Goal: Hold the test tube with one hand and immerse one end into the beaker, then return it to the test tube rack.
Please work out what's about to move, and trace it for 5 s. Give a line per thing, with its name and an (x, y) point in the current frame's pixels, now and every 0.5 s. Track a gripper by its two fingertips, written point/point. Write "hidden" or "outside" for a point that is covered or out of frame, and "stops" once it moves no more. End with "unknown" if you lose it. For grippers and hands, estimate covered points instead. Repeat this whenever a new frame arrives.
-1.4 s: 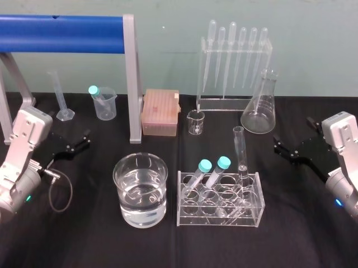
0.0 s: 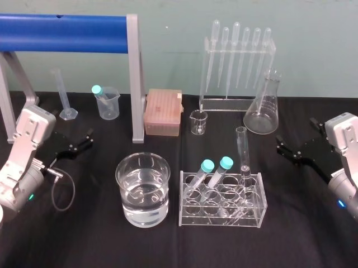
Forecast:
glass test tube: (242, 165) (242, 165) (242, 165) (242, 165) (242, 165) (242, 165) (242, 165) (242, 165) (242, 165) (244, 163) (246, 152)
robot's right gripper: (275, 135)/(306, 119) (274, 132)/(306, 117) (269, 92)/(299, 78) (234, 114)/(257, 91) (223, 134)/(245, 113) (219, 143)/(240, 122) (219, 144)/(240, 122) (220, 142)/(239, 123) (225, 137)/(235, 127) (228, 135)/(233, 130) (232, 124)/(237, 120)

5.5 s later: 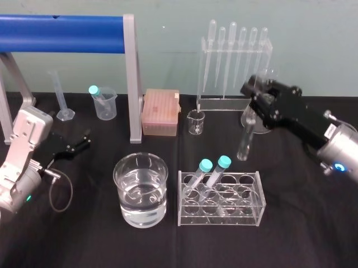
glass test tube: (251, 119) (240, 113) (234, 110) (234, 110) (234, 110) (224, 108) (176, 100) (145, 119) (138, 143) (138, 155) (139, 157)
robot's right gripper: (243, 86)/(248, 81) (225, 78)/(230, 74) (226, 78)/(231, 73) (227, 77)/(232, 73) (227, 77)/(232, 73) (227, 77)/(232, 73) (180, 50)/(183, 43) (125, 87)/(127, 79) (115, 118)/(116, 111) (114, 134)/(116, 127) (115, 136)/(117, 130)

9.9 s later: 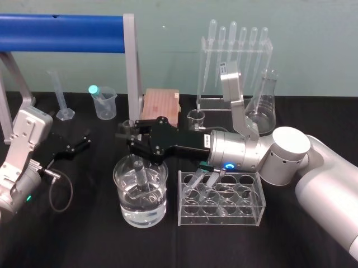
glass test tube: (136, 157) (136, 157) (136, 157) (136, 157) (136, 157) (136, 157) (136, 156) (173, 106) (215, 76) (264, 114) (273, 133)
robot's right gripper: (115, 136)/(117, 129) (115, 136)/(117, 129) (115, 136)/(117, 129) (115, 136)/(117, 129) (115, 136)/(117, 129) (115, 136)/(117, 129) (115, 136)/(117, 129) (124, 82)/(126, 74) (206, 36)/(211, 28) (265, 81)/(271, 76) (265, 99)/(271, 95)

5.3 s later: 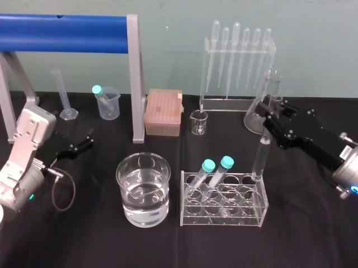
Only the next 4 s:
glass test tube: (266, 138) (260, 144) (255, 151) (250, 156) (246, 160) (242, 165) stops
robot's right gripper: (255, 103)/(261, 98) (243, 111)/(248, 107) (238, 124)/(242, 120) (238, 125)/(243, 121) (234, 126)/(245, 117) (230, 130)/(250, 113) (242, 111)/(265, 93) (283, 111)/(313, 103) (281, 123)/(311, 115)

